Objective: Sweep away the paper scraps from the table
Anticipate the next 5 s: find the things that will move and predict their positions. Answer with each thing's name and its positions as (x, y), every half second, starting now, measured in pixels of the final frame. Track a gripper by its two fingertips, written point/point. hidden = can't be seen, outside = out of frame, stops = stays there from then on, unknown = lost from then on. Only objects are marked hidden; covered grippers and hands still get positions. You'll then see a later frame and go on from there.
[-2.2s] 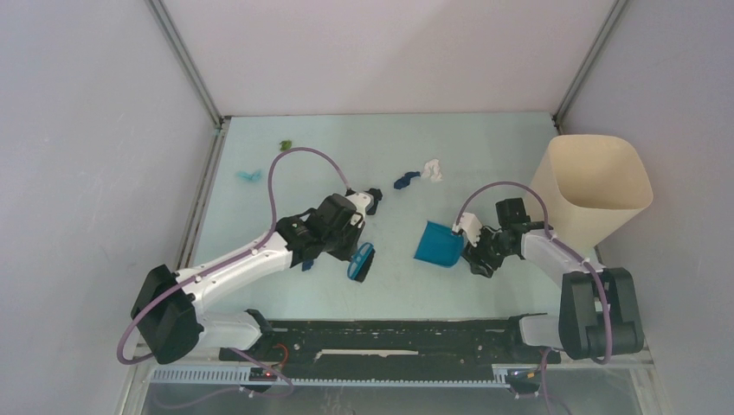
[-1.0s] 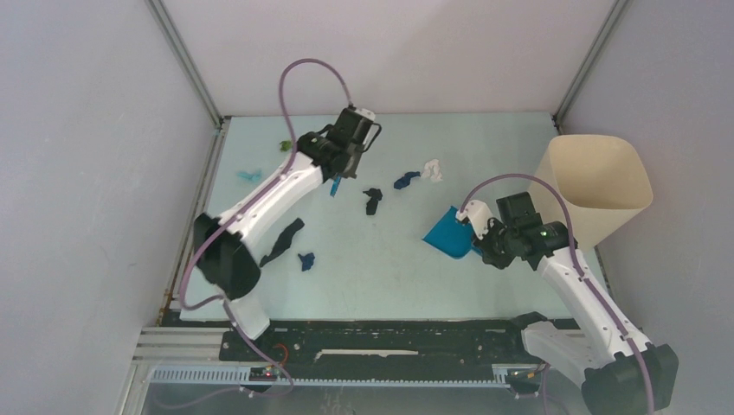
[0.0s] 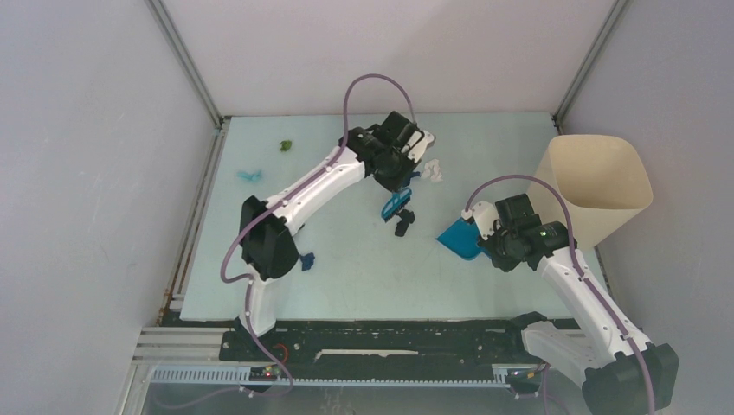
blue hand brush: (397, 203) (421, 133) (427, 152) (397, 182) (360, 192) (327, 182) (340, 189) (371, 204) (409, 224) (412, 215) (382, 196)
blue dustpan: (464, 240) (467, 242) (469, 241) (470, 241) (464, 248) (456, 259) (446, 256) (439, 252) (435, 250) stops
elongated navy paper scrap: (406, 179) (406, 179) (406, 179) (386, 190) (368, 202) (365, 202) (365, 202) (381, 213) (417, 237) stops
white paper scrap: (431, 171) (431, 171) (431, 173) (409, 192) (388, 207) (383, 210) (383, 210) (397, 217) (428, 232) stops
small black paper scrap: (404, 222) (404, 222) (404, 222) (404, 222) (403, 223) (403, 224) (403, 224) (413, 229) (437, 242) stops
robot's left gripper: (397, 189)/(397, 189) (412, 125)/(412, 125) (424, 144)/(424, 144) (384, 177)/(384, 177) (358, 178)/(358, 178) (330, 169)/(330, 169) (357, 176)/(357, 176) (381, 197)/(381, 197) (416, 214)/(416, 214) (400, 196)/(400, 196) (384, 182)/(384, 182)
robot's right gripper: (497, 262)/(499, 260) (498, 264)/(500, 262) (502, 264)/(504, 262) (501, 264)/(503, 262) (496, 265)/(498, 263) (489, 271)/(491, 269) (478, 266)/(479, 264) (470, 264)/(471, 262) stops

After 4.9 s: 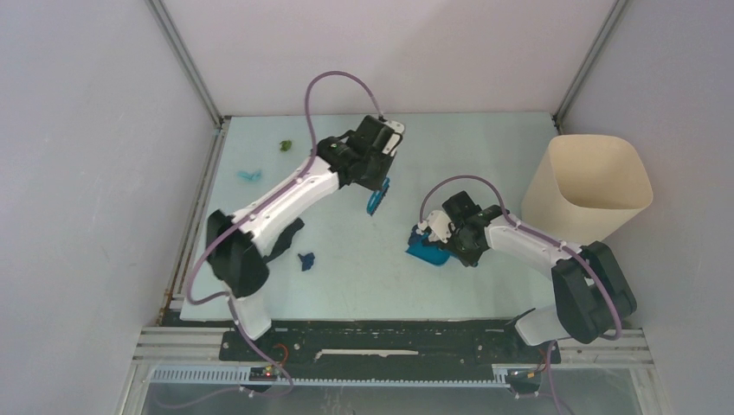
blue hand brush: (377, 194) (416, 210) (421, 222) (359, 226) (287, 257) (292, 259) (312, 260) (346, 261) (348, 257) (332, 240) (308, 236)
blue dustpan: (434, 248) (434, 248) (434, 250) (434, 249) (401, 271) (383, 282) (382, 282) (383, 283) (384, 283) (384, 283) (381, 276)
elongated navy paper scrap: (416, 236) (417, 237) (420, 243) (420, 241) (384, 265) (363, 277) (363, 277) (366, 277) (372, 277) (373, 277) (370, 270)
white paper scrap: (428, 232) (428, 232) (430, 238) (429, 237) (391, 261) (369, 272) (368, 273) (370, 274) (378, 277) (378, 277) (377, 271)
small black paper scrap: (437, 241) (437, 241) (440, 245) (440, 244) (403, 266) (384, 277) (383, 277) (385, 278) (389, 279) (389, 279) (387, 272)
small navy paper scrap: (306, 261) (306, 261) (306, 261) (306, 261) (306, 261) (306, 261) (320, 267) (357, 274) (369, 282) (370, 282) (368, 276)
long black paper scrap: (282, 242) hidden hidden (282, 242) (282, 242) (282, 242) (300, 247) (338, 249) (351, 248) stops
robot's left gripper: (378, 183)/(378, 183) (425, 203)/(425, 203) (417, 212)/(417, 212) (352, 212)/(352, 212) (297, 243)/(297, 243) (306, 247)/(306, 247) (325, 246)/(325, 246) (354, 246)/(354, 246) (347, 242)/(347, 242) (328, 229)/(328, 229) (303, 227)/(303, 227)
robot's right gripper: (466, 261)/(468, 259) (467, 261)/(468, 259) (468, 263)/(469, 261) (466, 263)/(467, 261) (437, 272)/(437, 269) (417, 278)/(417, 276) (418, 278)/(418, 275) (419, 279)/(418, 276) (419, 279)/(419, 276) (419, 278)/(419, 276) (417, 272)/(417, 269)

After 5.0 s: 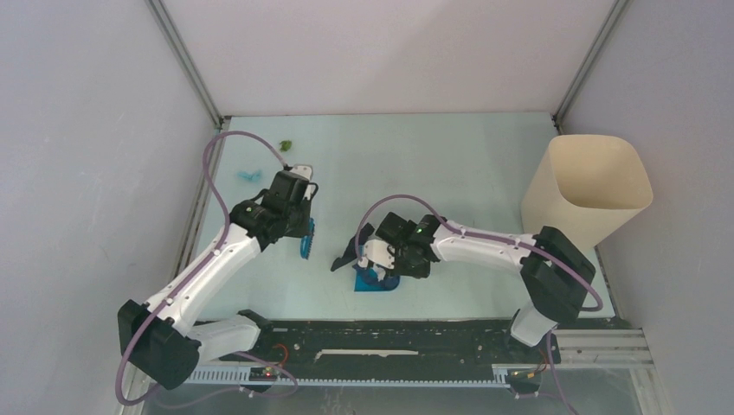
blue dustpan: (381, 275) (381, 252) (386, 226) (422, 168) (491, 155) (565, 160) (594, 155) (616, 149) (626, 145) (626, 143) (511, 137)
elongated navy paper scrap: (369, 269) (369, 246) (375, 220) (413, 161) (483, 147) (558, 151) (575, 158) (584, 164) (587, 167) hidden hidden
white paper scrap: (377, 271) (378, 251) (384, 227) (424, 171) (495, 162) (567, 167) (578, 162) (580, 156) (581, 154) hidden hidden
small black paper scrap: (387, 272) (389, 254) (394, 229) (432, 173) (503, 162) (576, 166) (579, 164) (574, 163) (571, 162) hidden hidden
small navy paper scrap: (368, 275) (368, 255) (374, 230) (410, 171) (480, 159) (554, 161) (575, 173) (587, 184) (593, 189) hidden hidden
robot's right gripper: (417, 273)/(417, 270) (417, 262)/(418, 260) (421, 243)/(422, 240) (462, 194)/(464, 191) (532, 191)/(534, 189) (593, 205)/(596, 203) (646, 199)/(649, 198) (676, 178)/(679, 175) (687, 167)/(689, 164) (681, 170)/(683, 167) (578, 153)/(580, 150)

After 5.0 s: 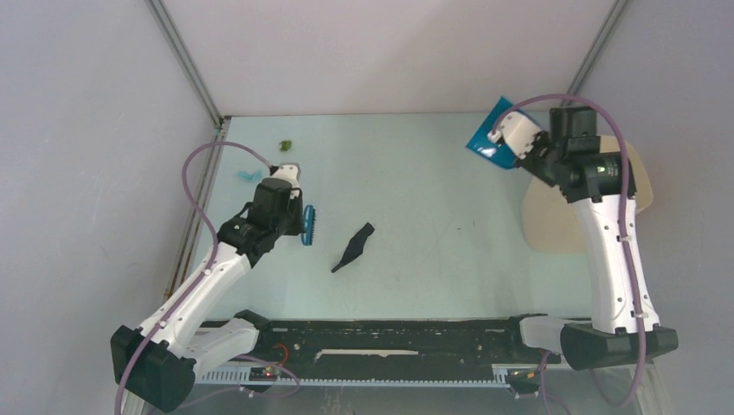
blue hand brush: (306, 225) (292, 144) (285, 124) (281, 129) (278, 171) (266, 186) (253, 171) (278, 165) (302, 166) (296, 146) (275, 135)
blue dustpan: (502, 136) (444, 216) (441, 215) (440, 218) (436, 220) (434, 222) stops
light blue paper scrap: (249, 175) hidden hidden hidden hidden (250, 176) (253, 181) hidden hidden (339, 190) (339, 190)
robot's left gripper: (301, 218)/(301, 218) (280, 139)/(280, 139) (275, 118)/(275, 118) (273, 130)/(273, 130) (265, 174)/(265, 174) (237, 175)/(237, 175) (240, 161)/(240, 161) (274, 166)/(274, 166) (325, 179)/(325, 179) (292, 122)/(292, 122) (284, 128)/(284, 128)
robot's right gripper: (546, 165)/(548, 162) (471, 245)/(472, 243) (464, 245)/(466, 243) (460, 251)/(461, 249) stops

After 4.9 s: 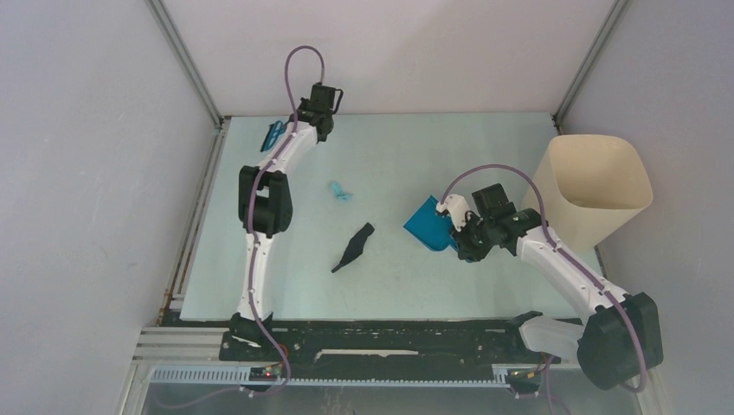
blue hand brush: (274, 134) (279, 142) (314, 160) (335, 188) (352, 222) (359, 233) (362, 220) (337, 199) (325, 200) (333, 205) (355, 208)
blue dustpan: (434, 226) (435, 227) (435, 227) (436, 226) (436, 227) (440, 231) (443, 237) (431, 236) (418, 245) (413, 251) (412, 251)
green paper scrap: hidden hidden (321, 167) (367, 203) (376, 211) (375, 211) (380, 205) (386, 201) stops
light blue paper scrap: (339, 190) (339, 190) (339, 190) (355, 214) (361, 224) hidden (353, 211) (352, 209) (352, 207) (360, 213) (378, 226)
long black paper scrap: (353, 246) (353, 246) (353, 246) (354, 247) (354, 248) (353, 246) (355, 235) (358, 229) (359, 229) (364, 233) (376, 243)
robot's left gripper: (285, 128)/(285, 128) (294, 133)/(294, 133) (328, 154)/(328, 154) (351, 187)/(351, 187) (353, 211)/(353, 211) (356, 228)/(356, 228) (363, 204)/(363, 204) (345, 177)/(345, 177) (325, 187)/(325, 187) (351, 195)/(351, 195) (379, 204)/(379, 204)
robot's right gripper: (461, 254)/(462, 253) (462, 255)/(463, 253) (462, 255)/(463, 253) (463, 254)/(464, 253) (463, 256)/(464, 254) (467, 256)/(468, 254) (478, 259)/(480, 257) (466, 248)/(467, 246) (457, 258)/(458, 256) (443, 255)/(443, 253) (437, 252)/(438, 249)

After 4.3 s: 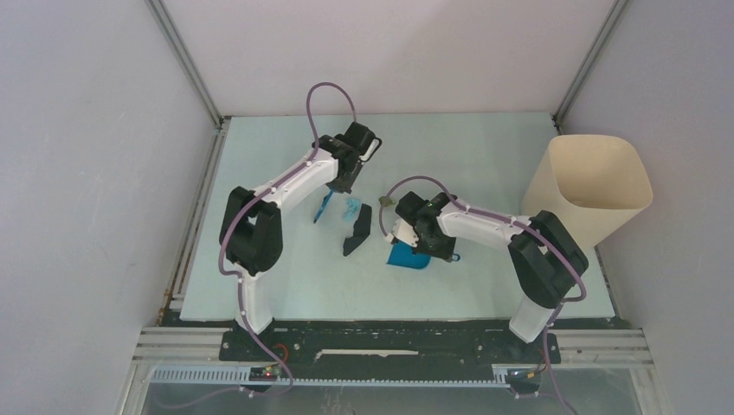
blue hand brush: (325, 204) (346, 207) (368, 210) (383, 210) (375, 196) (371, 188) (391, 202) (406, 213) (411, 201) (409, 177) (401, 175)
blue dustpan: (413, 251) (412, 251) (411, 251) (412, 250) (425, 245) (433, 240) stops
green paper scrap: (387, 201) (387, 201) (387, 201) (387, 201) (387, 201) (387, 201) hidden hidden hidden (411, 213) (414, 213)
light blue paper scrap: (352, 207) (371, 221) (390, 234) (405, 244) (419, 238) (429, 233) stops
long black paper scrap: (359, 229) (371, 239) (383, 248) (394, 255) (407, 247) (416, 239) (415, 238) (416, 238) (418, 238) stops
robot's left gripper: (335, 189)/(335, 189) (362, 198)/(362, 198) (382, 208)/(382, 208) (380, 192)/(380, 192) (369, 155)/(369, 155) (380, 173)/(380, 173) (405, 191)/(405, 191) (409, 196)/(409, 196) (409, 192)/(409, 192) (416, 165)/(416, 165) (400, 158)/(400, 158)
robot's right gripper: (449, 257)/(450, 255) (438, 252)/(439, 249) (438, 254)/(439, 252) (447, 258)/(448, 256) (466, 256)/(467, 254) (468, 253)/(469, 251) (457, 246)/(458, 244) (457, 250)/(458, 248) (455, 249)/(457, 247) (456, 252)/(457, 250) (461, 254)/(462, 252)

